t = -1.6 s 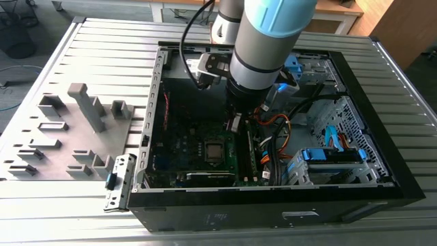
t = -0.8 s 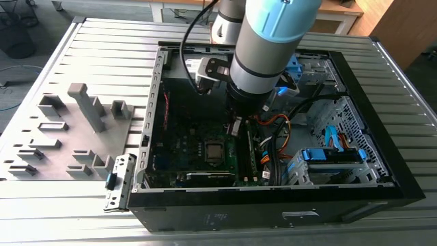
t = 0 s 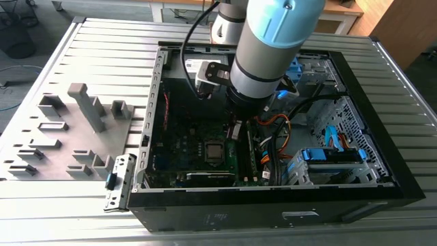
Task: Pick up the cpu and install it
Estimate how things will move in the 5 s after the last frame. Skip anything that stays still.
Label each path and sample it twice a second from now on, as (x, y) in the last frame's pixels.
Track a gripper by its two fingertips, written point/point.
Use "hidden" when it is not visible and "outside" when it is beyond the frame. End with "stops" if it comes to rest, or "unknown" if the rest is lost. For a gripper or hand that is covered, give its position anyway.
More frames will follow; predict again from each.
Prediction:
gripper: (234, 132)/(234, 132) (233, 134)/(233, 134) (233, 136)/(233, 137) (233, 137)/(232, 137) (233, 137)/(232, 137) (232, 137)/(232, 138) (232, 137)/(232, 138) (232, 138)/(232, 138) (232, 139)/(232, 140) (232, 142)/(232, 142) (233, 146)/(233, 147)

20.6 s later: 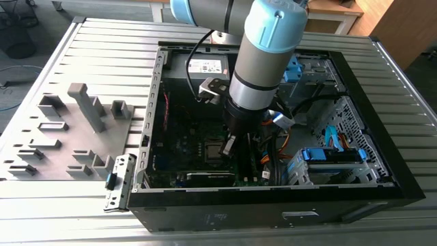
gripper: (232, 160)/(232, 160) (232, 159)/(232, 160) (232, 160)/(232, 160) (232, 161)/(232, 161) (232, 161)/(232, 161) (232, 160)/(232, 160) (233, 156)/(233, 156) (234, 152)/(234, 152) (233, 151)/(233, 152) (230, 147)/(230, 147) (223, 147)/(223, 147)

